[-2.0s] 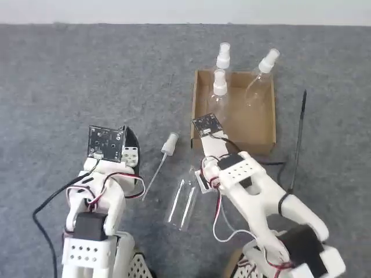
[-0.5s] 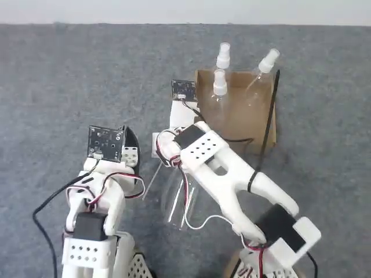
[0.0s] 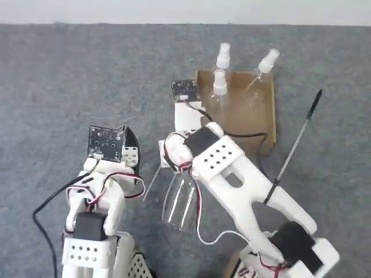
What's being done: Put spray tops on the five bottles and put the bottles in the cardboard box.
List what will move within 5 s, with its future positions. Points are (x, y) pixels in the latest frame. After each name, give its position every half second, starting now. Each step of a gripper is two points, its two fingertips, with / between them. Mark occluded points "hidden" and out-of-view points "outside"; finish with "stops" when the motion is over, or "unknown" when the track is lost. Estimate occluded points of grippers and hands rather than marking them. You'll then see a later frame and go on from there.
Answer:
clear plastic bottle: (183, 200) (183, 202) (193, 201) hidden hidden hidden hidden hidden hidden hidden hidden
white spray top with tube: (165, 156) (165, 156) (165, 156) (165, 156) (165, 156) (165, 156) (163, 155) (160, 153) (150, 142) hidden hidden
left gripper: (123, 126)/(127, 126) (123, 126)/(127, 126) (123, 126)/(127, 126) (123, 126)/(127, 126) (126, 126)/(131, 126) (135, 124)/(144, 127) (151, 132)/(163, 136) (163, 138)/(174, 143) (158, 125)/(167, 129) (146, 123)/(156, 127) (141, 126)/(152, 130)
right gripper: (174, 169)/(201, 169) (173, 182)/(197, 181) (181, 189)/(203, 186) (225, 183)/(246, 177) (279, 182)/(300, 175) (324, 181)/(345, 173) (327, 179)/(347, 172) (329, 177)/(348, 170) (331, 171)/(351, 165) (334, 167)/(353, 161) (334, 164)/(353, 158)

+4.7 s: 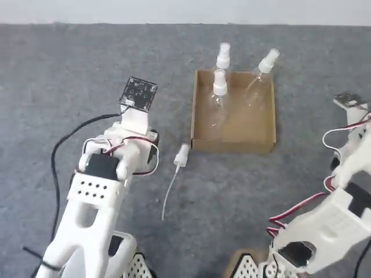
clear plastic bottle: hidden hidden hidden hidden (163, 164) (165, 163) (168, 160) (171, 158) (170, 158) (170, 158) (182, 133)
white spray top with tube: hidden hidden hidden hidden (93, 90) (107, 96) (130, 108) (153, 119) (161, 140) (162, 141) (177, 110)
left gripper: (141, 127)/(152, 130) (141, 126)/(152, 129) (136, 121)/(148, 124) (111, 102)/(126, 102) (87, 83)/(104, 80) (92, 82)/(110, 78) (117, 92)/(134, 90) (142, 103)/(158, 101) (129, 91)/(152, 89) (129, 103)/(150, 105) (127, 115)/(149, 116)
right gripper: (334, 166)/(353, 161) (334, 162)/(353, 157) (320, 160)/(339, 153) (251, 166)/(271, 153) (182, 173)/(203, 153) (153, 172)/(174, 149) (152, 167)/(170, 143) (151, 161)/(166, 137) (150, 158)/(169, 136) (151, 158)/(171, 137) (163, 126)/(188, 114)

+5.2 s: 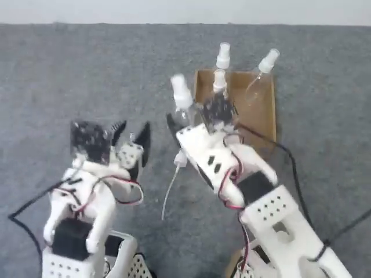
clear plastic bottle: (187, 123) (172, 113) (184, 127) (192, 125) hidden hidden hidden hidden hidden hidden hidden
white spray top with tube: (183, 97) (166, 84) (182, 104) (190, 104) hidden hidden hidden hidden hidden hidden hidden
left gripper: (126, 120)/(148, 121) (149, 129)/(183, 151) (150, 130)/(185, 151) (151, 131)/(184, 147) stops
right gripper: (168, 114)/(195, 104) (154, 108)/(182, 98) (163, 117)/(193, 110) (189, 111)/(217, 105) (222, 105)/(248, 100) (234, 103)/(260, 101) (247, 102)/(272, 102) (247, 103)/(272, 103) stops

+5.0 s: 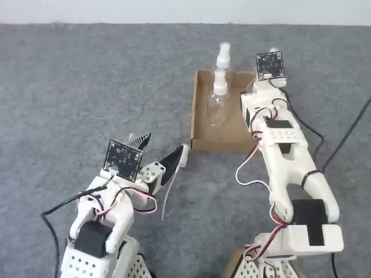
clear plastic bottle: (125, 165) (125, 165) (125, 165) (125, 165) (125, 165) (125, 165) (125, 165) (125, 165) (127, 164) (133, 165) (172, 158)
left gripper: (151, 133)/(184, 145) (151, 133)/(184, 145) (151, 133)/(184, 145) (151, 133)/(184, 145) (143, 131)/(175, 142) (100, 124)/(132, 125) (51, 121)/(82, 118) (14, 126)/(32, 116) (0, 127)/(12, 115) (0, 128)/(12, 116) (38, 129)/(54, 122)
right gripper: (244, 105)/(274, 104) (244, 105)/(274, 104) (244, 105)/(274, 104) (249, 95)/(280, 94) (246, 88)/(278, 85) (208, 97)/(239, 89) (151, 124)/(181, 114) (125, 148)/(155, 145) (116, 162)/(143, 160) (122, 165)/(146, 163) (161, 161)/(185, 156)

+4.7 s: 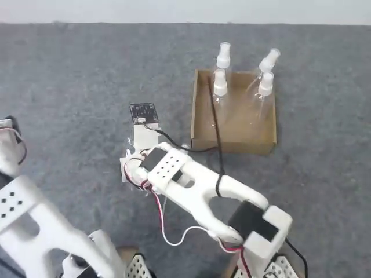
clear plastic bottle: (136, 167) (196, 153) (255, 139) (316, 144) (325, 158) (324, 162) (323, 164) (323, 164) (323, 160) (323, 156) hidden
white spray top with tube: (177, 168) (177, 168) (177, 168) (177, 168) (170, 161) (160, 153) (165, 154) (163, 152) hidden hidden hidden
left gripper: (0, 128)/(12, 116) (63, 129)/(82, 126) (126, 131)/(152, 137) (157, 144)/(181, 156) (163, 148)/(179, 157) (159, 139)/(169, 146) (166, 141)/(179, 148) (167, 140)/(177, 146) (159, 139)/(169, 145) (148, 138)/(159, 143) (136, 131)/(148, 135)
right gripper: (125, 166)/(148, 163) (186, 158)/(209, 152) (246, 149)/(271, 141) (305, 152)/(330, 151) (314, 161)/(338, 161) (313, 164)/(336, 164) (312, 166)/(335, 164) (311, 167)/(334, 163) (310, 162)/(333, 158) (309, 160)/(331, 155) (294, 170)/(315, 162)

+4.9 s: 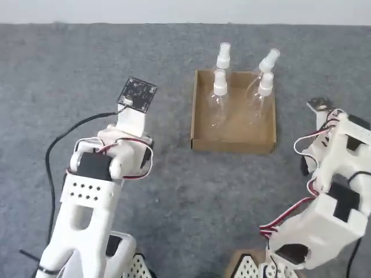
clear plastic bottle: hidden hidden (200, 140) (172, 153) (157, 158) (156, 158) (158, 156) (161, 152) (163, 149) (170, 143) (178, 137)
white spray top with tube: hidden hidden (113, 103) (88, 90) (77, 78) (99, 88) (122, 103) (137, 112) (152, 121) (163, 118) (173, 111)
left gripper: (139, 136)/(150, 140) (125, 111)/(139, 112) (110, 85)/(128, 84) (70, 67)/(90, 61) (54, 57)/(74, 49) (81, 69)/(98, 62) (101, 82)/(119, 77) (107, 86)/(128, 84) (113, 91)/(137, 91) (111, 98)/(136, 99) (108, 106)/(132, 106)
right gripper: (304, 172)/(326, 166) (251, 162)/(272, 149) (198, 153)/(218, 132) (159, 164)/(180, 142) (139, 169)/(163, 145) (135, 167)/(161, 144) (138, 163)/(163, 141) (143, 158)/(168, 137) (148, 152)/(172, 132) (155, 143)/(180, 126) (162, 135)/(189, 119)

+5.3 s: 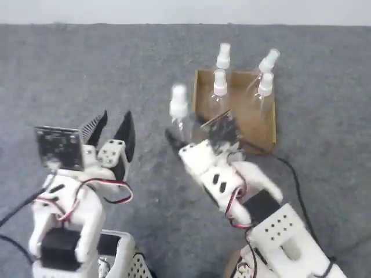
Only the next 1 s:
left gripper: (106, 110)/(129, 111) (126, 120)/(153, 130) (145, 129)/(177, 149)

